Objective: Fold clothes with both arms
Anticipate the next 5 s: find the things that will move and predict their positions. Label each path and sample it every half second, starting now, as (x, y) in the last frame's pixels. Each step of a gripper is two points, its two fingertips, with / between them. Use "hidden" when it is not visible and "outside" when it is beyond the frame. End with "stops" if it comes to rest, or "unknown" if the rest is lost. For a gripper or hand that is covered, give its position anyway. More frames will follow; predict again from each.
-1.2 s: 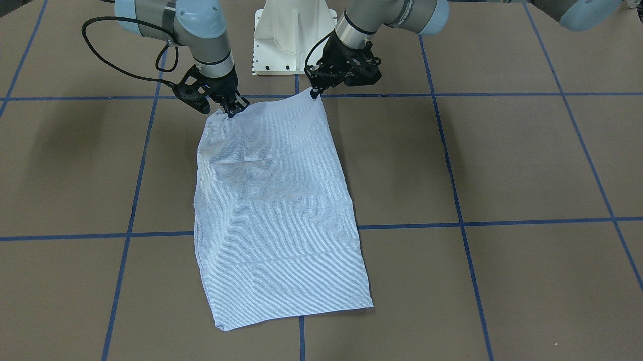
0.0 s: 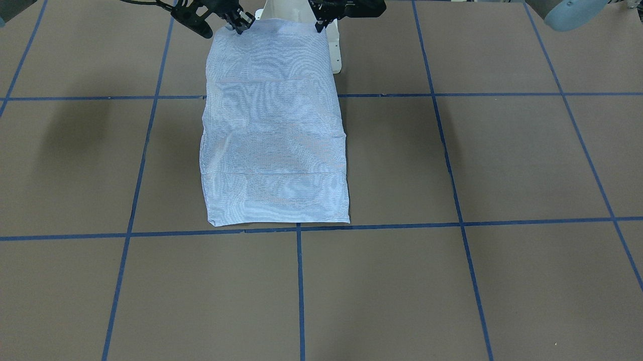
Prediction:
light blue striped garment: (273, 125) (274, 140) (275, 155) (275, 168) (277, 175) (279, 179) stops
robot's left gripper: (318, 31)/(318, 31) (320, 53)/(319, 53) (335, 99)/(334, 99) (336, 138)/(336, 138) (337, 162)/(336, 163) (339, 174)/(338, 174) (338, 174)/(337, 174) (357, 175)/(334, 179) (394, 180)/(361, 185) (506, 186)/(464, 186) outside/(613, 181)
robot's right gripper: (242, 31)/(241, 31) (244, 47)/(243, 46) (233, 85)/(232, 85) (233, 131)/(232, 131) (242, 164)/(241, 164) (241, 188)/(241, 188) (243, 192)/(238, 189) (255, 200)/(225, 185) (226, 201)/(191, 187) (135, 197)/(91, 193) (32, 182)/outside

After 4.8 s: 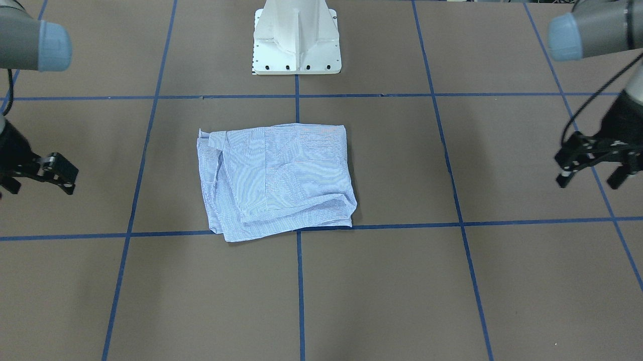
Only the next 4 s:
robot's left gripper: (608, 187)/(561, 185) outside outside outside outside outside stops
robot's right gripper: (71, 190)/(21, 190) outside outside outside outside outside outside outside outside

